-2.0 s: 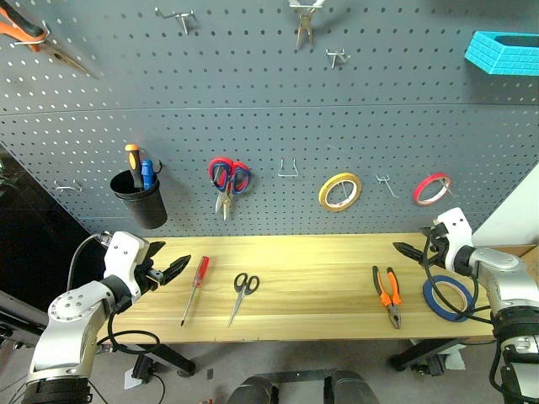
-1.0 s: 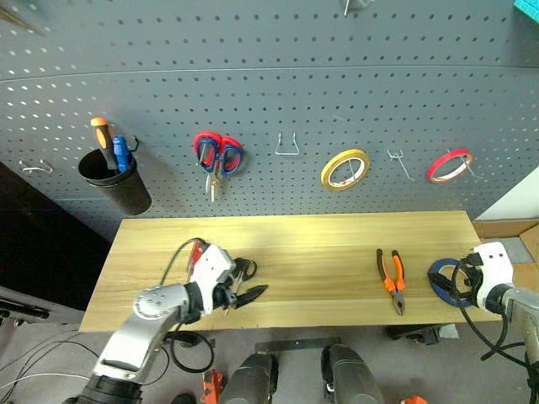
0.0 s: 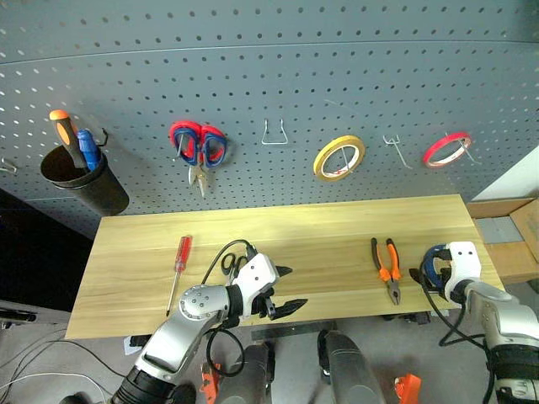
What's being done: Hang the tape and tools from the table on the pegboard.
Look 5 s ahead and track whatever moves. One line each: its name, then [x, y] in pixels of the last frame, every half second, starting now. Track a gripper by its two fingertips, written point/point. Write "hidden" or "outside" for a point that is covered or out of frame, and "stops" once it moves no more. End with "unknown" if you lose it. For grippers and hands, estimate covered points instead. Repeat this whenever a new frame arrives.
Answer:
blue tape roll: [446, 268] [450, 270] [470, 271] [432, 197] [401, 155] [390, 155] [378, 156] [376, 156] [373, 156] [371, 156] [365, 158]
orange and black pliers: [387, 269] [389, 270] [389, 270] [380, 265] [375, 262] [376, 263] [377, 264] [379, 266] [378, 265] [371, 255] [319, 199]
black-handled scissors: [230, 277] [232, 277] [231, 277] [224, 282] stops
left gripper: [293, 269]/[308, 300] [290, 263]/[306, 292] [294, 248]/[310, 278] [283, 210]/[304, 237] [274, 193]/[297, 219] [271, 208]/[292, 234] [268, 224]/[288, 250] [266, 240]/[284, 266] [267, 250]/[284, 279] [262, 239]/[280, 268] [242, 213]/[265, 237]
right gripper: [409, 270]/[435, 254] [422, 268]/[443, 258] [434, 269]/[447, 264] [398, 208]/[414, 202] [373, 177]/[389, 170] [371, 206]/[390, 198] [368, 235]/[391, 226] [368, 257]/[393, 249] [367, 266]/[389, 260] [361, 259]/[381, 251] [308, 212]/[328, 192]

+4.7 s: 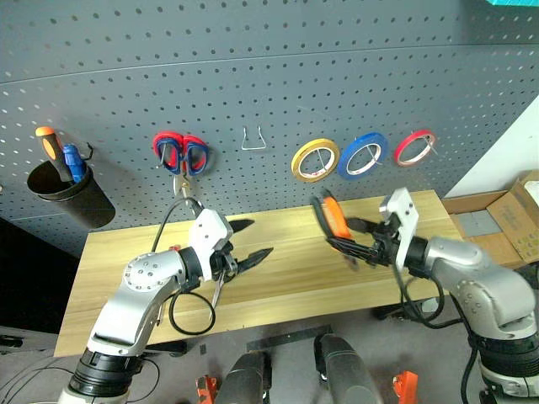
blue tape roll: [362, 156] [367, 159] [372, 162] [375, 164] stops
orange and black pliers: [336, 227] [308, 180] [279, 132] [256, 98] [268, 116] [274, 126] [270, 127] [270, 127] [267, 128] [268, 128] [272, 128]
black-handled scissors: [221, 284] [224, 283] [227, 282] [229, 281] [231, 280] [231, 280] [229, 281] [229, 282] [228, 282] [219, 242] [200, 183]
red-handled screwdriver: [168, 281] hidden hidden hidden hidden hidden [177, 275] stops
left gripper: [255, 221]/[274, 247] [233, 208]/[259, 230] [211, 196]/[244, 213] [194, 186]/[232, 199] [194, 193]/[231, 205] [199, 216]/[233, 227] [211, 262]/[240, 270] [216, 281]/[240, 286] [218, 283]/[232, 286] [214, 246]/[221, 249] [198, 189]/[205, 193]
right gripper: [326, 240]/[344, 221] [297, 193]/[318, 174] [268, 147]/[293, 127] [243, 113]/[272, 93] [252, 128]/[286, 107] [263, 171]/[294, 146] [276, 254]/[295, 221] [281, 290]/[296, 255] [283, 286]/[299, 252] [282, 270]/[298, 234] [276, 252]/[290, 214]

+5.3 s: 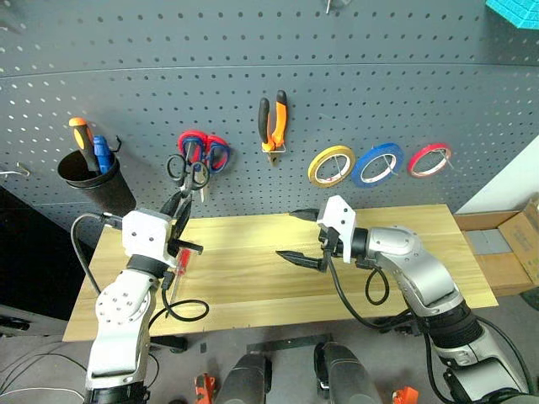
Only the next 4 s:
black-handled scissors: [187, 183] [191, 177] [195, 174] [196, 171] [196, 170] [192, 173] [199, 171] stops
red-handled screwdriver: [179, 275] [180, 275] [178, 275] [176, 277] [179, 276] [168, 255] [115, 139] [29, 57] [87, 135]
left gripper: [184, 189]/[192, 194] [190, 182]/[197, 186] [190, 187]/[201, 190] [164, 235]/[194, 237] [163, 257]/[188, 259] [164, 242]/[177, 244] [103, 125]/[125, 126] [13, 25]/[29, 23] [60, 108]/[92, 109]
right gripper: [275, 252]/[288, 213] [262, 223]/[281, 181] [255, 208]/[277, 164] [254, 219]/[275, 175] [250, 231]/[268, 187] [247, 230]/[263, 184] [229, 225]/[242, 167] [223, 221]/[234, 166] [224, 221]/[236, 165]

